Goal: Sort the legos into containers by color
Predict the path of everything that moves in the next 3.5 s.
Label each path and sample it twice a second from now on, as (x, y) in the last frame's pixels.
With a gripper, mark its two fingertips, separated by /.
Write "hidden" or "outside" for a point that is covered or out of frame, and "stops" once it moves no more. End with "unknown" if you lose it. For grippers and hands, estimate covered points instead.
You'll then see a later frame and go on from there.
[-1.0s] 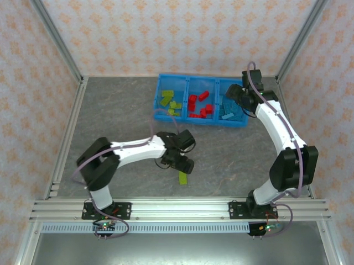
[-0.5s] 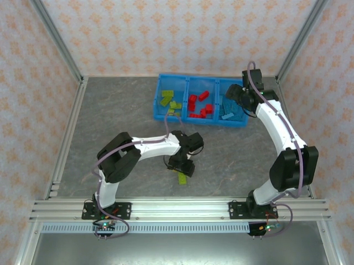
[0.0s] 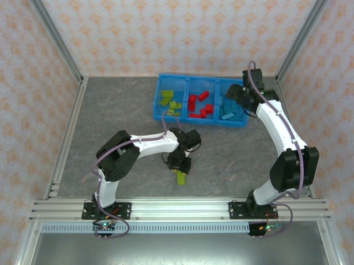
lime green lego brick: (181, 178) (181, 157) (180, 130) (173, 101) (175, 95) (178, 94) stops
robot's left gripper: (178, 172)/(184, 174) (180, 166)/(185, 168) (177, 125)/(182, 126) (163, 88)/(169, 89) (165, 80)/(175, 82) (133, 87)/(146, 86) (107, 122)/(129, 123) (100, 133)/(120, 131)
robot's right gripper: (231, 94)/(245, 101) (232, 93)/(246, 101) (232, 96)/(246, 104) (232, 98)/(245, 106) (230, 100)/(244, 108) (241, 110)/(257, 117) (247, 123)/(266, 129) (241, 123)/(260, 128)

